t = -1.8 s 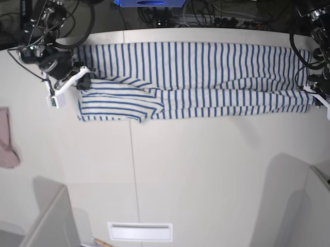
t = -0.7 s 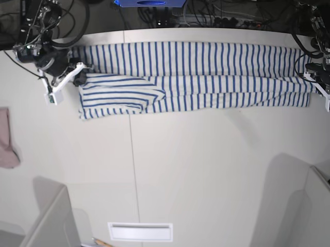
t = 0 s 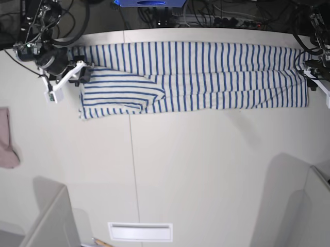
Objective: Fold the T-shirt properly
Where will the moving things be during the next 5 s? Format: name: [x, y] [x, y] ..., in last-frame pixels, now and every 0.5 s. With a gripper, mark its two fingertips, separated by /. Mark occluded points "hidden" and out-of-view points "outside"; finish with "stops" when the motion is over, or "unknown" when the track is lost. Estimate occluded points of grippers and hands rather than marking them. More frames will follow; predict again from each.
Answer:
blue and white striped T-shirt: [188, 77] [188, 77] [186, 90] [186, 94] [186, 94] [186, 94] [187, 95] [191, 95] [197, 95] [195, 96] [188, 96]
robot's left gripper: [329, 87]/[312, 86] [308, 78]/[308, 78] [296, 87]/[296, 87] [303, 110]/[303, 110] [316, 85]/[316, 85] [313, 83]/[293, 88] [297, 86]/[283, 91] [296, 92]/[294, 93] [318, 101]/[316, 101] [274, 104]/[272, 104] [241, 97]/[239, 97]
robot's right gripper: [87, 83]/[78, 83] [102, 84]/[102, 84] [100, 103]/[99, 103] [96, 122]/[96, 122] [103, 95]/[103, 95] [105, 93]/[105, 93] [105, 93]/[105, 93] [104, 93]/[104, 93] [111, 94]/[111, 94] [111, 97]/[111, 97] [101, 96]/[101, 96]

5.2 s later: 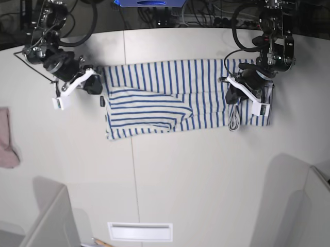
robot's left gripper: [229, 100]/[227, 100] [219, 100]/[217, 100] [219, 100]/[217, 100] [207, 96]/[188, 94] [253, 106]/[253, 106] [254, 95]/[254, 95] [304, 87]/[304, 88] [301, 72]/[301, 72] [305, 78]/[304, 78] [281, 82]/[280, 82] [251, 91]/[251, 91]
robot's right gripper: [97, 96]/[97, 96] [98, 95]/[98, 95] [99, 95]/[99, 95] [99, 95]/[99, 95] [98, 95]/[98, 95] [97, 100]/[97, 100] [101, 119]/[90, 114] [108, 110]/[98, 105] [128, 106]/[118, 102] [120, 105]/[119, 104] [126, 118]/[125, 117]

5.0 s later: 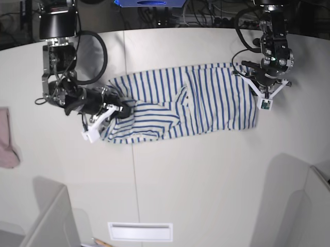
blue and white striped T-shirt: [184, 101] [197, 100] [208, 100] [213, 100] [216, 100] stops
robot's left gripper: [251, 91]/[251, 91] [253, 91]/[252, 91] [267, 84]/[267, 84] [251, 86]/[251, 86] [272, 78]/[272, 78] [295, 70]/[295, 70] [311, 68]/[311, 68] [321, 73]/[321, 73] [327, 73]/[327, 73] stops
robot's right gripper: [126, 118]/[125, 117] [161, 115]/[159, 114] [198, 118]/[196, 118] [217, 115]/[215, 115] [234, 105]/[232, 106] [239, 115]/[237, 115] [252, 96]/[236, 103] [283, 63]/[270, 77] [213, 102]/[205, 106] [232, 92]/[217, 105] [225, 100]/[214, 109]

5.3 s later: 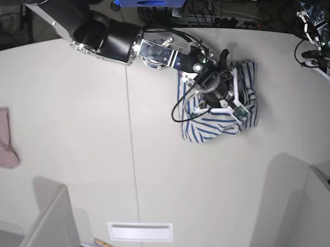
robot's left gripper: [327, 73]/[327, 73] [326, 75]/[325, 75] [314, 82]/[314, 82] [285, 94]/[285, 94] [320, 79]/[320, 79] outside outside outside [296, 75]/[296, 75] [286, 98]/[260, 100] [257, 97]/[235, 101]
robot's right gripper: [230, 109]/[229, 109] [255, 134]/[254, 135] [270, 119]/[262, 131] [211, 145]/[200, 151] [216, 116]/[209, 122] [235, 71]/[225, 81] [244, 77]/[232, 90] [245, 74]/[234, 87] [214, 104]/[196, 114] [155, 95]/[137, 98] [153, 92]/[135, 95]

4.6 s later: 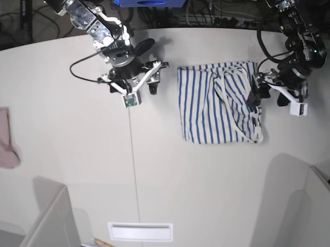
blue and white striped T-shirt: [220, 103] [220, 103] [221, 102] [209, 100] [184, 100] [173, 100] [162, 100] [159, 100] [159, 107] [158, 111] [158, 113]
robot's left gripper: [275, 103]/[249, 103] [257, 98]/[235, 102] [242, 97]/[238, 97] [228, 104]/[224, 101] [200, 114]/[197, 109] [180, 115]/[179, 109] [163, 116]/[163, 110] [163, 120]/[163, 114] [163, 169]/[159, 137] [180, 172]/[171, 141] [229, 126]/[229, 126]
robot's right gripper: [153, 97]/[135, 100] [154, 90]/[136, 93] [146, 85]/[128, 86] [103, 98]/[103, 98] [66, 91]/[66, 91] [52, 79]/[51, 79] [52, 80]/[52, 79] [52, 82]/[52, 82] [53, 82]/[53, 82] [44, 83]/[44, 83] [41, 79]/[41, 79]

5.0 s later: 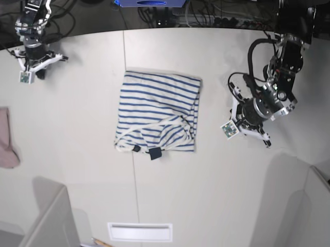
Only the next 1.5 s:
robot's left gripper: [229, 126]/[229, 126] [238, 54]/[238, 54] outside outside
robot's right gripper: [41, 79]/[41, 79] [42, 49]/[42, 49] outside outside

